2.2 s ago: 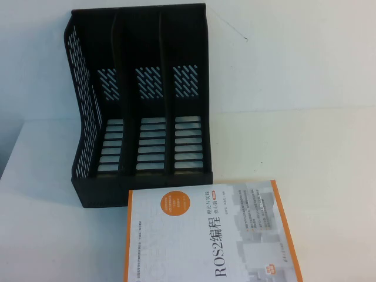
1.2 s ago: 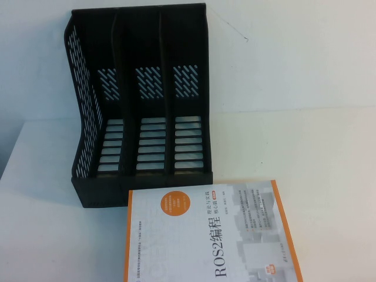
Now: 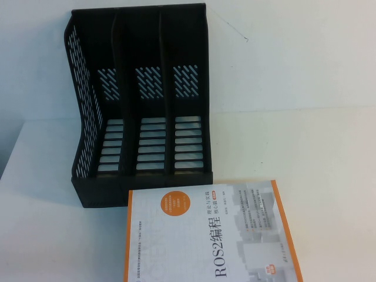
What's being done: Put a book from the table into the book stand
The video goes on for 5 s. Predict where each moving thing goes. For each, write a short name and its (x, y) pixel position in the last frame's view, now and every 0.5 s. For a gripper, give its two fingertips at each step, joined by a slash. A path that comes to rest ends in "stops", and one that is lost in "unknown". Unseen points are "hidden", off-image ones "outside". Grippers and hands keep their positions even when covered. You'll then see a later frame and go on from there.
white and orange ROS2 book: (209, 241) (209, 241) (209, 241) (209, 241) (206, 242) (196, 242) (185, 242) (177, 243) stops
left gripper: outside outside outside outside (70, 247)/(70, 254) (76, 240)/(76, 247) (82, 234)/(81, 241) (88, 229)/(86, 237) (97, 226)/(91, 242) (107, 224)/(97, 248) (115, 223)/(103, 249)

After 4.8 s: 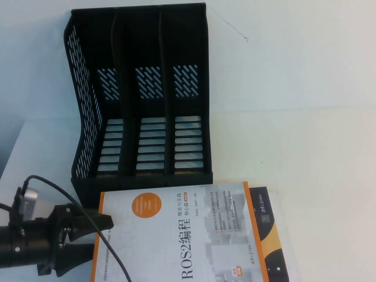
white and orange ROS2 book: (177, 243) (177, 240) (177, 237) (170, 223) (115, 145) (64, 80) (51, 73) (56, 78) (63, 85) (74, 95) (86, 104)
left gripper: (112, 222)/(100, 251) (118, 224)/(107, 246) (124, 225)/(115, 240) (125, 212)/(116, 221) (72, 108)/(64, 118) (13, 18)/(6, 28) (9, 18)/(2, 26) (23, 30)/(15, 37) (35, 42)/(26, 47) (35, 36)/(16, 43) (34, 26)/(0, 34)

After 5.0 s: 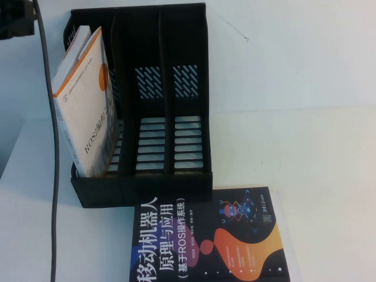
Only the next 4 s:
white and orange ROS2 book: (86, 104) (94, 106) (97, 106) stops

